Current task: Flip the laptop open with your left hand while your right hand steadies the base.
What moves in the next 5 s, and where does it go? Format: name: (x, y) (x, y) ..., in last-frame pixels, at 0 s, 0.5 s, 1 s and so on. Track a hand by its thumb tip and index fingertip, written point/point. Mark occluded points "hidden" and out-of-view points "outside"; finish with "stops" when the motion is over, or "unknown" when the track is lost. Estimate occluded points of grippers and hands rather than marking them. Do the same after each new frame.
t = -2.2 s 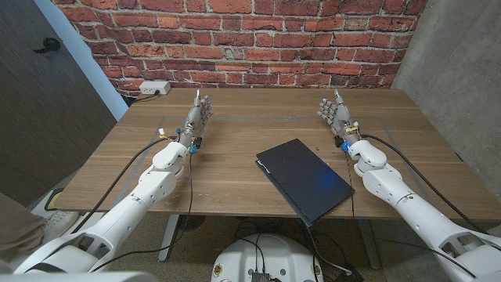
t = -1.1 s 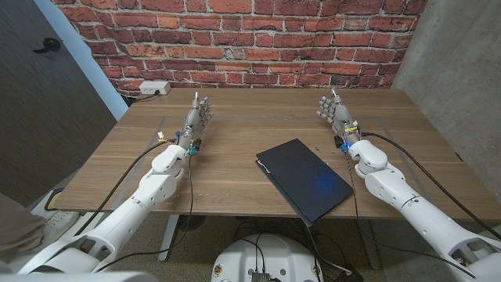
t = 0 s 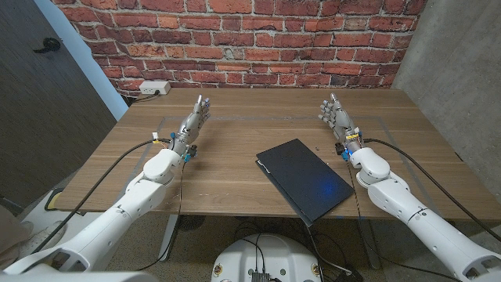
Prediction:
left robot hand: (200, 96)/(207, 99) (204, 96)/(210, 99) (208, 96)/(214, 99) (213, 96)/(219, 98) (218, 97)/(223, 98) (218, 98)/(224, 99) (225, 102)/(228, 100) (233, 106)/(233, 102) (238, 110)/(238, 104) (240, 115)/(240, 107) (243, 120)/(244, 109)
right robot hand: (332, 94)/(324, 101) (335, 95)/(327, 102) (339, 97)/(330, 104) (344, 99)/(333, 105) (348, 100)/(334, 107) (345, 101)/(331, 108) (340, 103)/(328, 109) (338, 106)/(326, 111) (336, 108)/(326, 112) stops

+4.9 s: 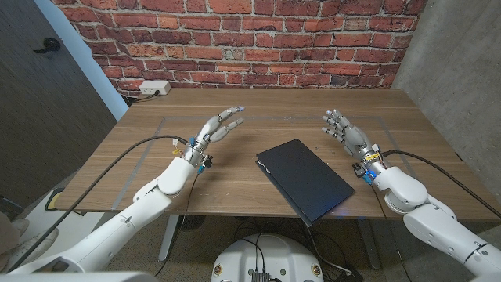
left robot hand: (243, 120)/(243, 108) (245, 123)/(245, 110) (247, 127)/(244, 107) (252, 137)/(250, 110) (260, 150)/(264, 123) (264, 158)/(272, 133) (269, 169)/(280, 141) (269, 174)/(284, 142) (266, 178)/(281, 150) (265, 179)/(280, 154) (265, 180)/(279, 155)
right robot hand: (334, 110)/(327, 112) (336, 111)/(329, 113) (337, 111)/(330, 113) (338, 111)/(331, 113) (340, 111)/(333, 113) (338, 113)/(333, 115) (331, 117)/(330, 116) (329, 124)/(331, 119) (331, 127)/(334, 121) (334, 133)/(336, 126) (339, 140)/(341, 131)

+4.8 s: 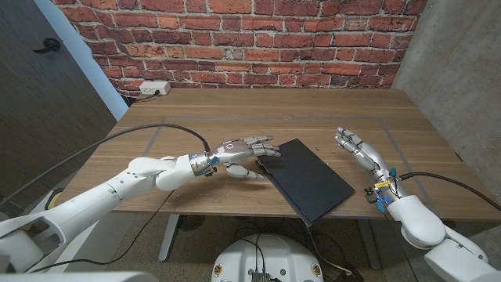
left robot hand: (265, 179)/(279, 154) (263, 182)/(278, 155) (262, 180)/(277, 154) (262, 176)/(276, 152) (264, 178)/(278, 154) (266, 179)/(280, 156) (269, 181)/(282, 158) (265, 179)/(282, 160) (262, 178)/(284, 165) (264, 177)/(282, 169) (265, 174)/(278, 170)
right robot hand: (337, 137)/(340, 128) (342, 143)/(343, 134) (345, 150)/(346, 140) (348, 156)/(348, 146) (349, 159)/(350, 150) (351, 161)/(351, 154) (353, 162)/(352, 155) stops

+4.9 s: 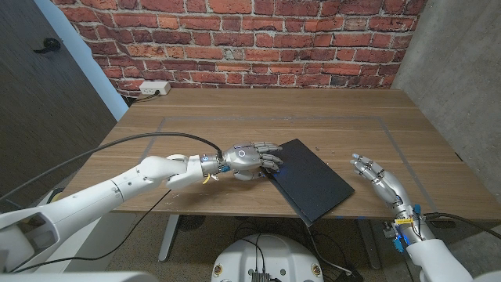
black laptop: (305, 180) (305, 180) (306, 180) (307, 180) (308, 179) (311, 179) (313, 179) (315, 178) (316, 177) stops
left robot hand: (265, 175)/(278, 170) (267, 173)/(281, 169) (269, 172)/(284, 168) (271, 170)/(283, 168) (274, 168)/(282, 167) (278, 165)/(285, 163) (282, 163)/(289, 159) (284, 161)/(291, 157) (287, 159)/(294, 155) stops
right robot hand: (355, 163)/(354, 155) (358, 162)/(355, 155) (359, 160)/(357, 154) (361, 159)/(357, 153) (362, 157)/(359, 151) (364, 156)/(363, 149) (368, 157)/(366, 150) (371, 161)/(368, 155) (374, 164)/(370, 160) (377, 169)/(370, 166) (378, 174)/(370, 172)

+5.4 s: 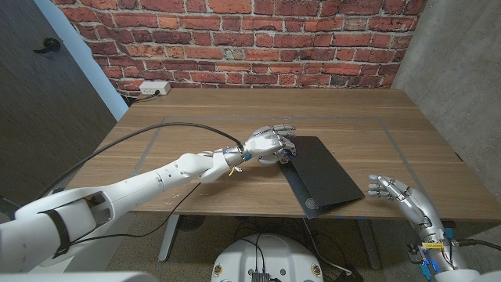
black laptop: (319, 175) (322, 175) (325, 174) (326, 173) (326, 172) (326, 171) (328, 170) (329, 169) stops
left robot hand: (288, 158)/(294, 154) (290, 157)/(297, 153) (294, 157)/(300, 152) (296, 155)/(302, 151) (297, 154)/(303, 149) (300, 153)/(305, 148) (301, 152)/(307, 147) (303, 151)/(309, 146) (305, 150)/(311, 146) stops
right robot hand: (379, 179)/(369, 177) (379, 181)/(369, 185) (378, 184)/(367, 190) (375, 187)/(364, 195) (370, 190)/(361, 197) (364, 190)/(352, 202) (359, 192)/(348, 204) (355, 194)/(344, 205) (350, 195)/(339, 204) (344, 196)/(334, 201) (340, 198)/(330, 199)

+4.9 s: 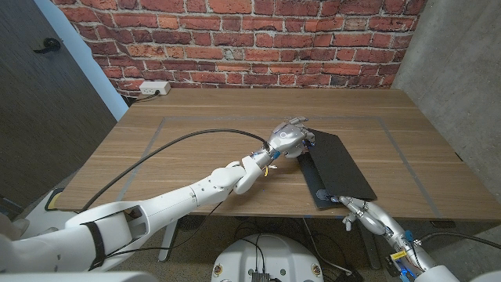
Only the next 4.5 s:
left robot hand: (308, 150)/(313, 145) (309, 149)/(314, 144) (312, 145)/(318, 141) (316, 140)/(323, 136) (321, 135)/(328, 131) (330, 128)/(337, 123) (341, 119)/(350, 114) (348, 114)/(358, 107) (348, 109)/(359, 98) (343, 104)/(352, 96)

